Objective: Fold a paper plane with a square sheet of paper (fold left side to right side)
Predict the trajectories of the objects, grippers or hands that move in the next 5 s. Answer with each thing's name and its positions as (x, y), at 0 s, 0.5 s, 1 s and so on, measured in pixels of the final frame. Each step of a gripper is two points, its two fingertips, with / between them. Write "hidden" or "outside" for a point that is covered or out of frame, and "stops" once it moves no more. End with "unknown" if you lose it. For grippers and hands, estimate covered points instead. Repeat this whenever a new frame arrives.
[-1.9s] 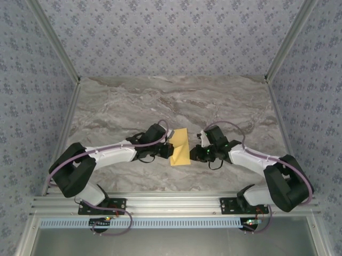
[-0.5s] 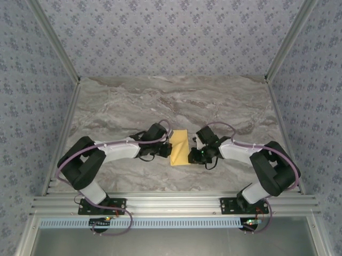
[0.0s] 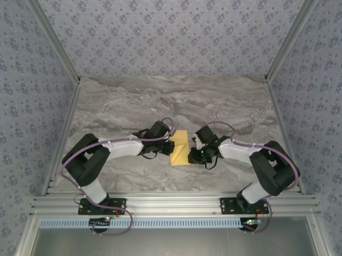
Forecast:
robot's left gripper: (172, 148)/(172, 148) (172, 149)/(172, 149) (171, 149)/(171, 149) (171, 149)/(171, 149) (171, 149)/(171, 149) (171, 149)/(171, 149) (172, 149)/(172, 149) (172, 149)/(172, 149) (170, 146)/(173, 147) (175, 155)/(178, 155) (177, 159)/(179, 160)
robot's right gripper: (189, 162)/(191, 162) (189, 162)/(191, 162) (189, 162)/(191, 162) (189, 162)/(191, 162) (181, 148)/(182, 149) (175, 146)/(176, 146) (177, 148)/(178, 148) stops

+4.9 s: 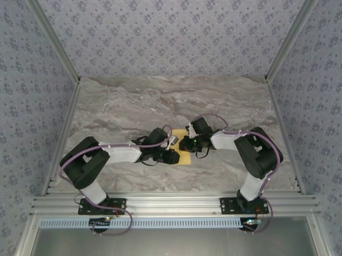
robot's left gripper: (177, 160)/(179, 160) (176, 159)/(178, 160) (175, 160)/(177, 160) (175, 162)/(177, 162) (172, 167)/(173, 168) (174, 160)/(176, 160) stops
robot's right gripper: (179, 149)/(180, 149) (179, 149)/(180, 149) (179, 149)/(180, 149) (179, 149)/(180, 149) (179, 149)/(180, 150) (179, 149)/(180, 150) (181, 148)/(181, 148) (177, 156)/(177, 156) (176, 157)/(176, 157) (179, 155)/(179, 155) (184, 150)/(184, 150)

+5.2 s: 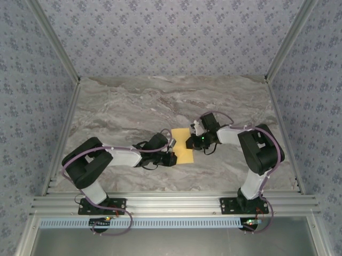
yellow paper sheet: (183, 146) (183, 146) (183, 146) (183, 146) (183, 146) (183, 146) (183, 146) (183, 146) (182, 145) (182, 145) (184, 119)
robot's left gripper: (175, 162)/(175, 162) (175, 161)/(176, 161) (182, 155)/(183, 155) (181, 157)/(182, 157) (175, 163)/(176, 163) (165, 155)/(170, 155) (173, 147)/(179, 146) (175, 146)/(175, 146) (174, 146)/(174, 146) (167, 143)/(172, 143) (159, 127)/(167, 126)
robot's right gripper: (186, 147)/(186, 147) (188, 145)/(189, 145) (188, 145)/(188, 145) (188, 145)/(188, 145) (188, 145)/(188, 145) (188, 135)/(195, 137) (196, 145)/(204, 147) (193, 147)/(202, 150) (184, 144)/(191, 147) (181, 143)/(181, 143) (186, 121)/(186, 121)

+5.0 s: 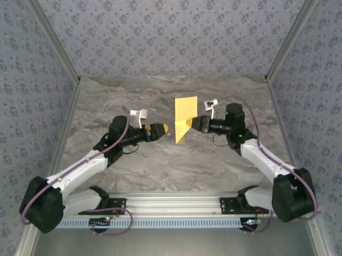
yellow paper sheet: (185, 119) (175, 118) (170, 122) (163, 133) (161, 146) (169, 148) (172, 148) stops
robot's left gripper: (159, 129)/(167, 127) (168, 126)/(172, 126) (167, 129)/(167, 129) (156, 141)/(156, 141) (162, 149)/(162, 149) (175, 152)/(177, 153) (181, 149)/(191, 150) (153, 146)/(163, 143) (156, 151)/(164, 147) (157, 154)/(165, 150) (162, 152)/(168, 149)
robot's right gripper: (187, 123)/(187, 123) (175, 122)/(176, 122) (186, 121)/(191, 121) (224, 138)/(243, 141) (230, 141)/(250, 144) (228, 143)/(247, 146) (217, 144)/(233, 146) (190, 145)/(200, 146) (173, 133)/(182, 134) (174, 135)/(181, 135) (175, 136)/(181, 136)

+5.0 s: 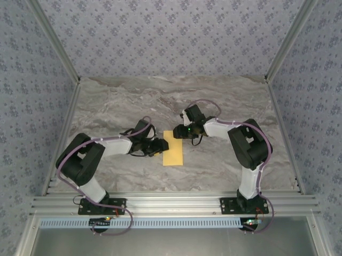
robot's left gripper: (162, 152)/(168, 149) (164, 152)/(169, 150) (166, 148)/(167, 148) (166, 151)/(166, 151) (166, 150)/(166, 150) (166, 150)/(166, 150) (164, 151)/(165, 150) (166, 137)/(167, 136) (176, 140)/(177, 140) (176, 143)/(176, 143) (176, 143)/(176, 143)
robot's right gripper: (175, 136)/(181, 136) (175, 136)/(181, 136) (174, 135)/(181, 135) (176, 143)/(188, 137) (169, 175)/(179, 160) (164, 167)/(171, 157) (167, 160)/(167, 160) (169, 162)/(169, 162) (170, 161)/(170, 161) (175, 154)/(175, 154) (179, 151)/(179, 151)

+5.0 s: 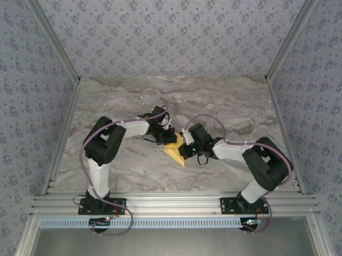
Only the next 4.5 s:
robot's left gripper: (176, 143)/(176, 143) (176, 143)/(176, 143) (176, 143)/(176, 143) (176, 143)/(176, 143) (169, 136)/(171, 136) (174, 148)/(175, 148) (173, 154)/(173, 154) stops
robot's right gripper: (179, 151)/(179, 151) (179, 151)/(179, 151) (180, 151)/(180, 151) (180, 152)/(180, 152) (180, 152)/(180, 152) (180, 152)/(180, 152) (180, 152)/(180, 152) (180, 151)/(183, 150) (174, 156)/(177, 156) (176, 163)/(179, 163)

